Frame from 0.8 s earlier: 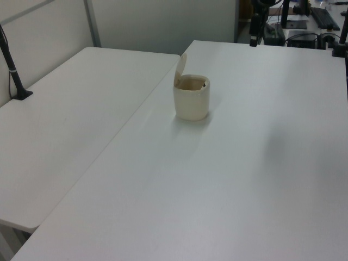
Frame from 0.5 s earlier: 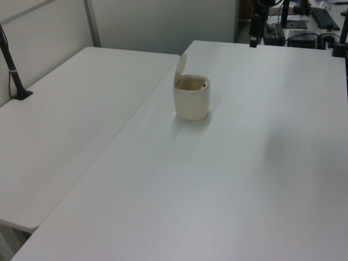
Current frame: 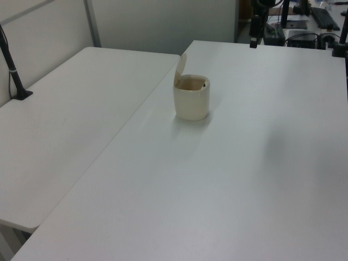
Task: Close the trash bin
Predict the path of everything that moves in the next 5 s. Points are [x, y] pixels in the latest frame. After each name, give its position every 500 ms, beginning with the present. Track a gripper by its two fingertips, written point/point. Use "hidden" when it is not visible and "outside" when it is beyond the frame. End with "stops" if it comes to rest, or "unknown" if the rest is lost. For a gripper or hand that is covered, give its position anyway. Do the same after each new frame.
cream trash bin lid: [181, 69] [181, 69] [181, 69] [181, 69] [181, 69] [181, 69] [181, 69] [181, 69] [182, 69] [185, 72] [189, 76]
gripper: [259, 38]/[253, 48] [240, 41]/[232, 50] [212, 42]/[201, 44] [190, 40]/[189, 40] [181, 47]/[180, 47] [177, 52]/[177, 52] [176, 54]/[176, 54] [176, 54]/[176, 54] [178, 58]/[178, 58] [188, 63]/[188, 63] [193, 69]/[193, 69]

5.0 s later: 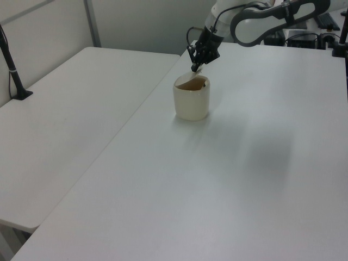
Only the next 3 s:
cream trash bin lid: [189, 76] [191, 80] stops
gripper: [193, 70]/[193, 70] [198, 79]/[197, 79] [199, 82]/[198, 82] [198, 83]/[198, 83] [203, 72]/[203, 72] [236, 48]/[230, 49] [259, 34]/[246, 40]

